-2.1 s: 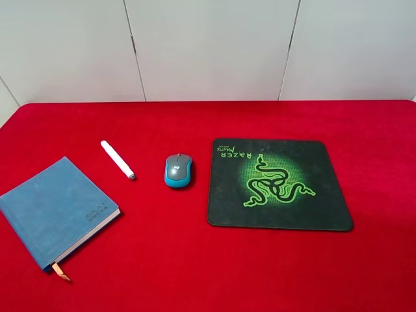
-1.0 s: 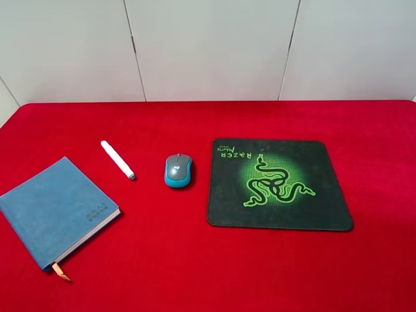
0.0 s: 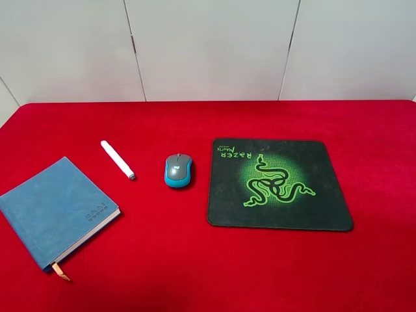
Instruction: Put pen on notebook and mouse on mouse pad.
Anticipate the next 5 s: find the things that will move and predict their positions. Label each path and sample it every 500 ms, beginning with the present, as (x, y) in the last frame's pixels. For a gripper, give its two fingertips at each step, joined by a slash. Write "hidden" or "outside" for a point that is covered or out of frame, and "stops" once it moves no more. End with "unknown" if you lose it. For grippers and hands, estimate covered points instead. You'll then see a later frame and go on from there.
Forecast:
blue and gray computer mouse: (178, 171) (178, 171) (178, 171) (178, 171) (178, 171) (176, 170) (176, 162) (197, 156) (237, 161) (261, 178) (262, 179)
black robot gripper: outside (73, 120)/(130, 120) (130, 160)/(182, 163) (148, 174)/(196, 175) (156, 179)/(193, 179) (162, 181)/(189, 179) (162, 173)/(189, 171) (183, 167)/(210, 167) (222, 170)/(249, 174) (246, 187)/(274, 192) (215, 175)/(250, 177)

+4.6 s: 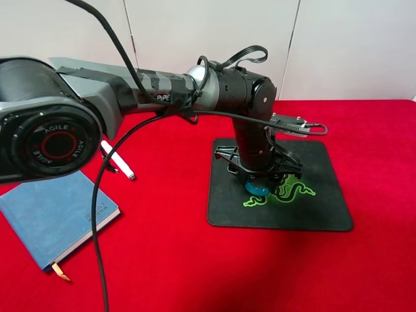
white marker pen: (118, 160) (118, 160) (118, 160) (118, 160) (118, 160) (118, 160) (118, 160) (117, 160) (116, 160) (113, 156) (106, 150)
black robot gripper: (246, 187)/(274, 192) (203, 170)/(240, 172) (160, 154)/(206, 151) (117, 137)/(172, 130) (72, 155)/(125, 135) (78, 169)/(125, 145) (91, 170)/(133, 149) (96, 172)/(129, 156) (101, 174)/(126, 162) (105, 167)/(121, 159) (105, 159)/(114, 154)

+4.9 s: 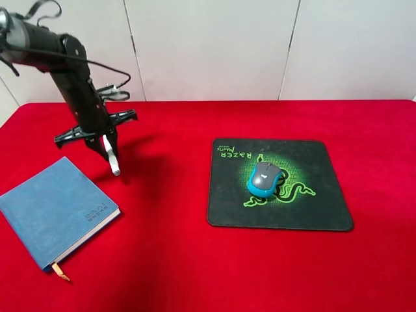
white marker pen: (109, 152) (89, 138) (74, 153) (65, 185) (63, 195) (64, 200) (67, 203) stops
black robot gripper: (109, 161)/(117, 157) (87, 148)/(98, 143) (71, 162)/(83, 156) (61, 193)/(74, 187) (59, 203)/(72, 197) (54, 209)/(75, 200) (29, 215)/(88, 194) (18, 203)/(83, 182) outside outside outside

